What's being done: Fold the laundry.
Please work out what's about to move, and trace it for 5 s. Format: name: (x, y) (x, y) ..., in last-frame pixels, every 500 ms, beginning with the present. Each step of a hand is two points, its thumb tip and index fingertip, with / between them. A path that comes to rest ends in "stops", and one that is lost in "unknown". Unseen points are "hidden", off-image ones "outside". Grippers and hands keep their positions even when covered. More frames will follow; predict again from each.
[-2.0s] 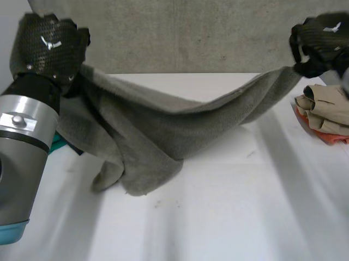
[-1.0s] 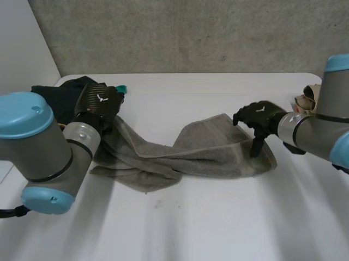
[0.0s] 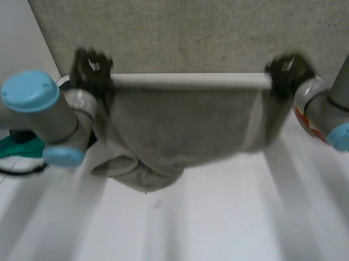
gray towel: (183, 127) (181, 126) (179, 125) (178, 122) (156, 111) (171, 114) (196, 121) (189, 126) (182, 132) (177, 136) (177, 136)
left robot hand: (110, 94)/(111, 73) (107, 111)/(109, 92) (104, 129)/(108, 111) (109, 95)/(116, 73) (96, 65)/(102, 41) (102, 75)/(106, 53) (115, 94)/(116, 76) (103, 120)/(106, 104) (91, 146)/(96, 131) (83, 162)/(89, 150) (86, 163)/(92, 148)
right robot hand: (277, 97)/(271, 84) (269, 136)/(259, 111) (261, 174)/(247, 138) (198, 176)/(195, 130) (227, 151)/(232, 132) (263, 116)/(263, 103) (294, 79)/(287, 65) (291, 110)/(286, 98) (287, 142)/(285, 131) (283, 162)/(282, 153) (281, 164)/(280, 155)

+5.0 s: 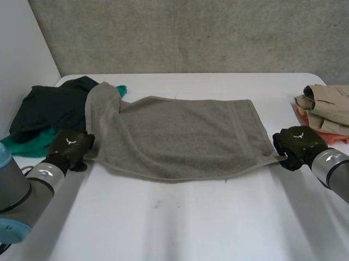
gray towel: (177, 136) (179, 138) (185, 143) (191, 149) (194, 152) (193, 152) (190, 154) (189, 163) (188, 167) stops
left robot hand: (86, 163)/(92, 148) (86, 156)/(92, 142) (96, 142)/(102, 129) (107, 129)/(113, 115) (108, 128)/(117, 101) (105, 143)/(113, 95) (109, 148)/(113, 96) (108, 146)/(112, 91) (111, 146)/(116, 89) (128, 165)/(138, 116) (146, 187)/(158, 154)
right robot hand: (281, 164)/(280, 155) (284, 173)/(281, 162) (285, 157)/(278, 139) (285, 142)/(275, 117) (288, 146)/(274, 112) (290, 166)/(280, 136) (261, 171)/(255, 157) (195, 184)/(178, 166) (189, 191)/(166, 161) (238, 189)/(219, 149) (237, 188)/(224, 159)

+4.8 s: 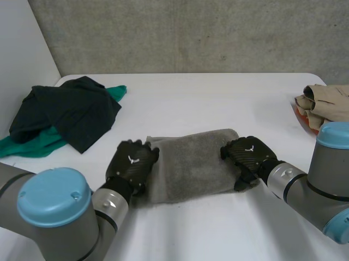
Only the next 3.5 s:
gray towel: (188, 167) (192, 164) (197, 162) (207, 162) (202, 164) (188, 166) (191, 167) (183, 172)
left robot hand: (143, 190)/(157, 153) (149, 183)/(159, 155) (172, 166)/(180, 148) (134, 177)/(146, 147) (131, 163)/(142, 121) (152, 130)/(158, 79) (179, 174)/(188, 133) (165, 171)/(173, 149)
right robot hand: (237, 189)/(223, 157) (237, 187)/(226, 162) (245, 177)/(243, 156) (266, 168)/(257, 148) (251, 161)/(238, 129) (212, 155)/(197, 102) (221, 159)/(212, 114) (204, 183)/(190, 144)

